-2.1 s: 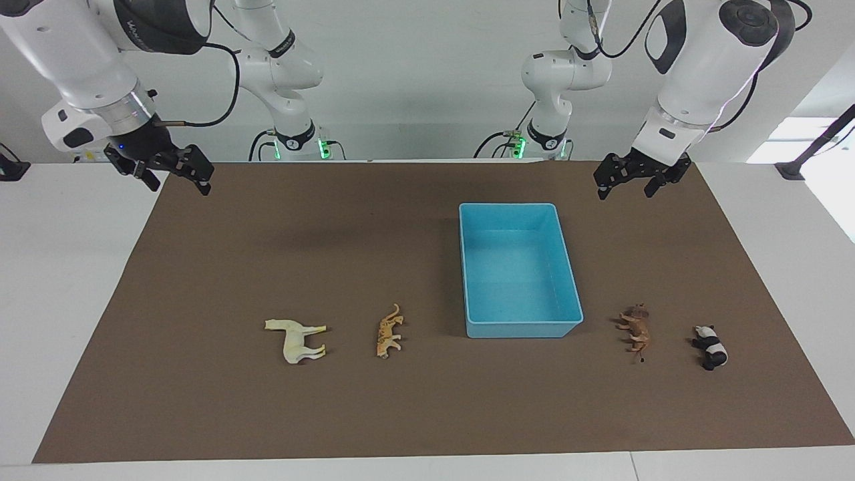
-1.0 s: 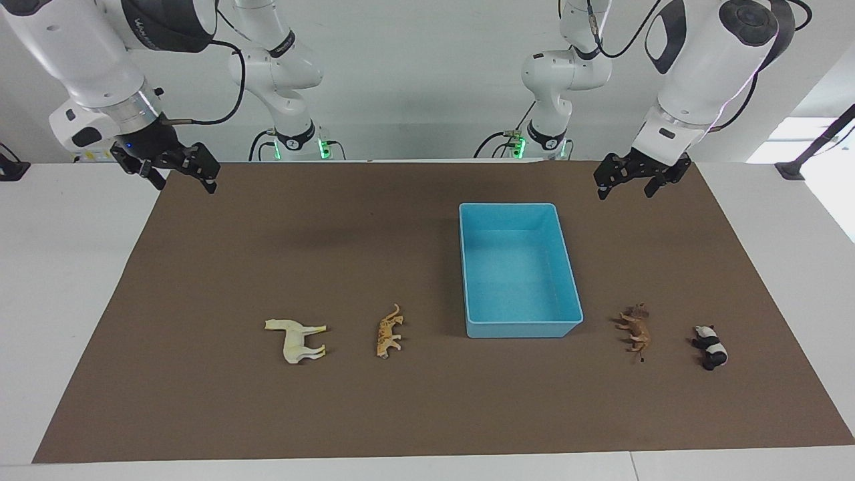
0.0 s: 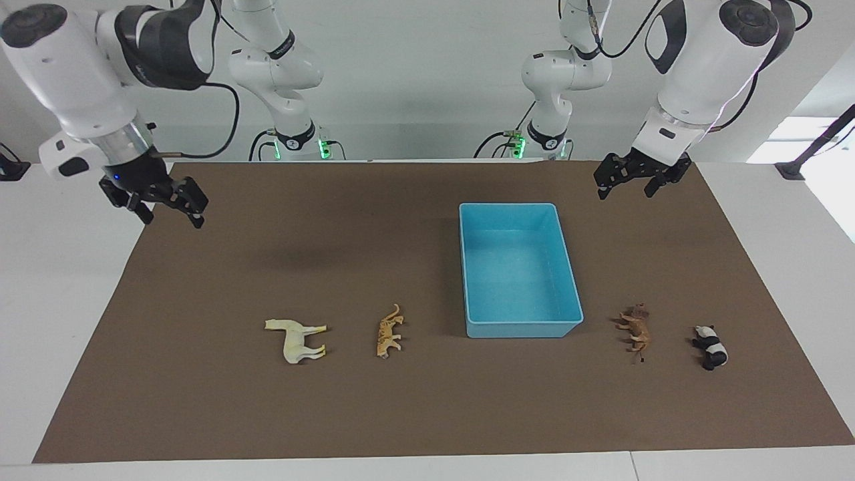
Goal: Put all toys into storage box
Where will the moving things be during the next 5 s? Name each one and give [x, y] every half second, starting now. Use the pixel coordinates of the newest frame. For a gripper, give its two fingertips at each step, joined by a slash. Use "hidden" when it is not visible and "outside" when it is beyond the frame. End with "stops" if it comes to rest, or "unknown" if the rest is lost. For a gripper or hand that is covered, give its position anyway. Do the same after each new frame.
cream toy horse: [297, 341] [297, 341] [297, 341] [297, 341] [297, 341] [297, 341] [296, 341] [292, 343] [286, 342] [263, 291] [275, 283]
brown toy lion: [636, 329] [636, 329] [636, 329] [636, 329] [636, 329] [636, 329] [636, 329] [639, 329] [643, 329] [656, 317] [546, 277]
robot's left gripper: [604, 196]/[647, 193] [605, 195]/[647, 192] [623, 211]/[663, 206] [634, 253]/[672, 246] [634, 291]/[672, 283] [618, 319]/[653, 313] [617, 326]/[652, 321] [617, 328]/[651, 322] [621, 329]/[645, 325] [636, 318]/[660, 311] [531, 284]/[554, 272]
robot's right gripper: [151, 221]/[198, 225] [216, 300]/[261, 299] [248, 334]/[291, 331] [260, 340]/[302, 337] [269, 340]/[309, 334] [271, 342]/[311, 335] [276, 345]/[311, 339] [284, 351]/[301, 348] [269, 341]/[288, 338] [253, 296]/[274, 293] [266, 288]/[287, 286]

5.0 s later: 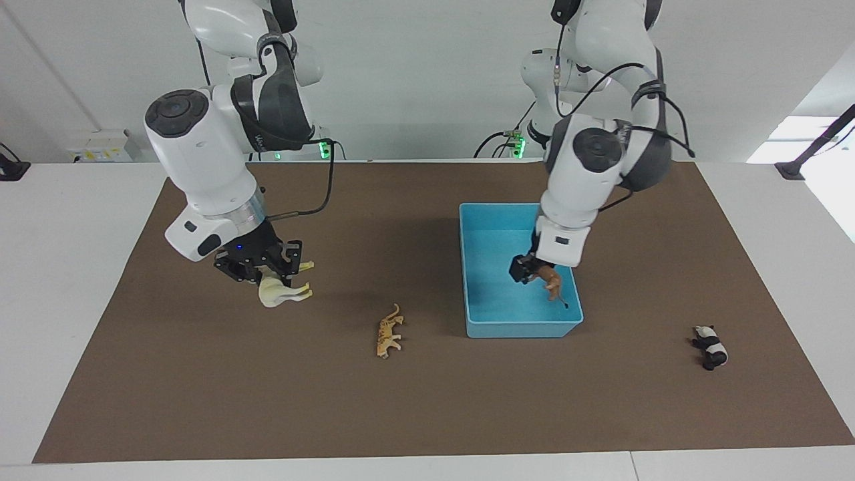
cream toy horse: [275, 283] [279, 282] [333, 272] [465, 260] [507, 266] [518, 273] [529, 270] stops
brown toy lion: [546, 277] [491, 279] [486, 275] stops
black and white toy panda: [709, 346] [709, 346] [709, 346] [709, 346] [709, 346] [709, 346] [708, 347] [692, 337] [600, 294] [528, 271] [506, 272]
robot's left gripper: [531, 284]/[554, 272] [501, 278]/[532, 261] [628, 285]/[665, 275] [700, 316]/[740, 307] [712, 354]/[746, 344] [695, 354]/[729, 346] [693, 353]/[713, 349] [680, 343]/[698, 336] [590, 292]/[607, 281] [510, 270]/[529, 260] [524, 264]/[555, 247]
robot's right gripper: [266, 288]/[287, 286] [272, 287]/[293, 285] [384, 262]/[403, 260] [464, 271]/[482, 270] [495, 274]/[511, 271] [483, 262]/[520, 261] [404, 296]/[445, 306] [362, 319]/[403, 329] [362, 333]/[401, 337] [367, 334]/[405, 337] [374, 342]/[396, 343]

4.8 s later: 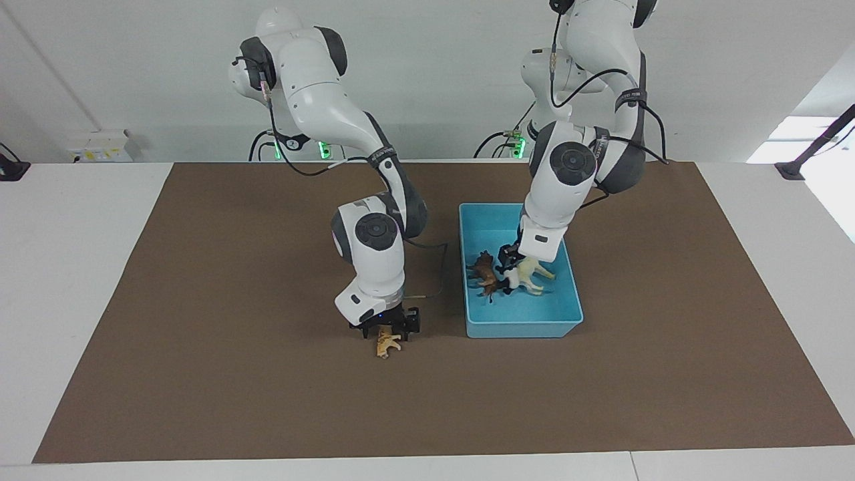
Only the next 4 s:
orange toy tiger: [387, 334] [409, 311] [457, 282] [519, 283] [530, 307] stops
robot's left gripper: [515, 267]/[547, 251] [558, 245]/[592, 230] [607, 196]/[646, 187] [598, 187]/[639, 181] [599, 192]/[641, 190] [599, 191]/[641, 188] [600, 187]/[643, 185] stops
robot's right gripper: [368, 340]/[402, 342] [385, 333]/[392, 334] [467, 280]/[471, 280] [497, 269]/[516, 268] [440, 261]/[486, 263] [250, 304]/[302, 305] [156, 290]/[207, 293] [142, 216]/[191, 218] [129, 187]/[179, 189]

